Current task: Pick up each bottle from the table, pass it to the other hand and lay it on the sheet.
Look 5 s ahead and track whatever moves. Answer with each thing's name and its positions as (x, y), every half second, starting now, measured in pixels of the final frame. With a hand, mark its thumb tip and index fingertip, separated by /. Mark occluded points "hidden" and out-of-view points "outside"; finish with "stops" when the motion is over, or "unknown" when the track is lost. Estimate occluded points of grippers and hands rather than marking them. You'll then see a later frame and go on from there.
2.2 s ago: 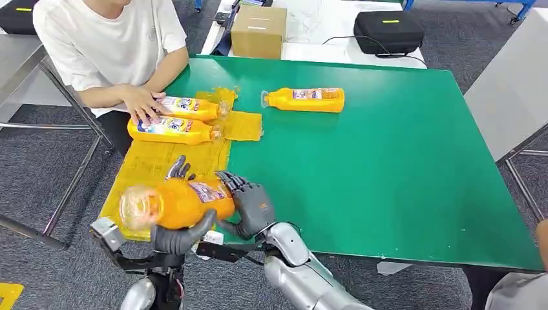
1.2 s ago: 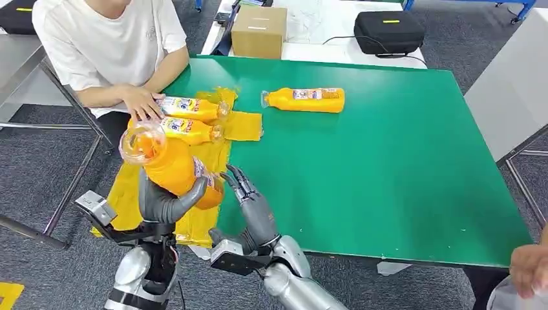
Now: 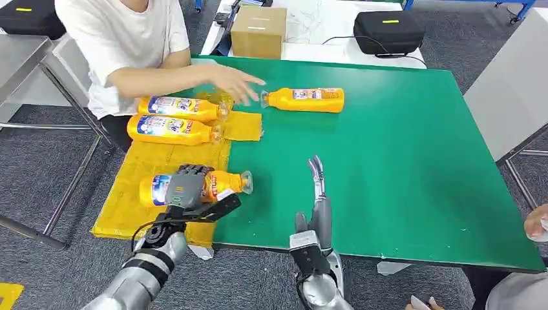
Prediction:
orange detergent bottle: (193, 188) (198, 182) (198, 182) (198, 182) (186, 173) (168, 158) (165, 157) stops
orange detergent bottle: (305, 100) (305, 100) (313, 156) (317, 195) (321, 201) (328, 198) (331, 196) (333, 193) (333, 191) (332, 189) (323, 174)
left robot hand: (208, 196)/(208, 168) (211, 188)/(214, 162) (217, 173)/(195, 127) (191, 164)/(140, 112) (134, 164)/(51, 128) (118, 165)/(24, 138) (131, 165)/(44, 133) (142, 166)/(62, 130) (152, 169)/(79, 130) (161, 171)/(95, 129) (194, 192)/(146, 147)
right robot hand: (300, 213)/(311, 159) (306, 210)/(314, 159) (301, 210)/(325, 160) (296, 221)/(323, 172) (304, 236)/(318, 190) (324, 229)/(333, 185) (330, 220)/(341, 174) (338, 213)/(348, 169) (347, 211)/(354, 173) (356, 209)/(360, 177) (338, 199)/(348, 168)
human hand (person in white T-shirt) on the left: (246, 90)/(265, 83) (289, 92)/(306, 94) (297, 139)/(314, 146) (277, 172)/(293, 181) (205, 167)/(219, 177) (150, 144)/(159, 160) (139, 134)/(142, 148) (132, 129)/(133, 141) stops
human hand (bystander) on the right: (544, 223)/(530, 236) (536, 223)/(523, 236) (524, 216)/(518, 229) (521, 214)/(510, 214) (517, 211)/(494, 192) (506, 199)/(487, 179) (516, 190)/(498, 170) (524, 184)/(507, 169) (531, 183)/(512, 177) (538, 182)/(517, 185) (527, 220)/(511, 227)

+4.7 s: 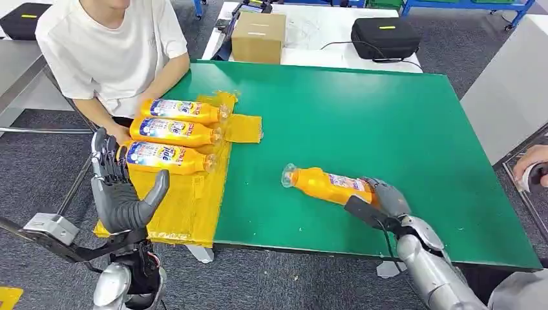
orange detergent bottle: (332, 188) (318, 165) (280, 151) (221, 168) (200, 178) (201, 178) (196, 166) (186, 146) (177, 127) (166, 142) (154, 181)
left robot hand: (164, 172)/(102, 129) (215, 205)/(176, 158) (238, 217)/(205, 168) (235, 207)/(196, 163) (230, 200)/(199, 155) (229, 201)/(191, 157) (222, 189)/(175, 151) (212, 166)/(161, 134) (201, 144)/(148, 118) (186, 155)/(147, 131) (168, 189)/(156, 163)
right robot hand: (360, 208)/(362, 178) (324, 193)/(339, 162) (286, 182)/(304, 148) (249, 198)/(254, 157) (228, 215)/(230, 168) (218, 221)/(226, 172) (230, 214)/(243, 161) (255, 200)/(271, 139) (280, 186)/(299, 117) (290, 200)/(315, 133) (290, 232)/(322, 174)
human hand (person in white T-shirt) on the left: (131, 133)/(133, 144) (130, 130)/(132, 142) (130, 129)/(131, 141) (130, 129)/(131, 141) (128, 130)/(128, 140) (127, 123)/(129, 137) (131, 106)/(135, 121) (138, 84)/(142, 96) (145, 63)/(148, 71) (163, 50)/(168, 53) (189, 42)/(197, 39)
human hand (bystander) on the right: (541, 182)/(519, 188) (518, 246)/(505, 253) (515, 290)/(501, 295) (519, 305)/(500, 305) (523, 304)/(505, 300) (525, 297)/(506, 287) (529, 279)/(511, 267) (536, 254)/(522, 246) (543, 229)/(532, 224) (544, 213)/(534, 213) (543, 203)/(532, 208)

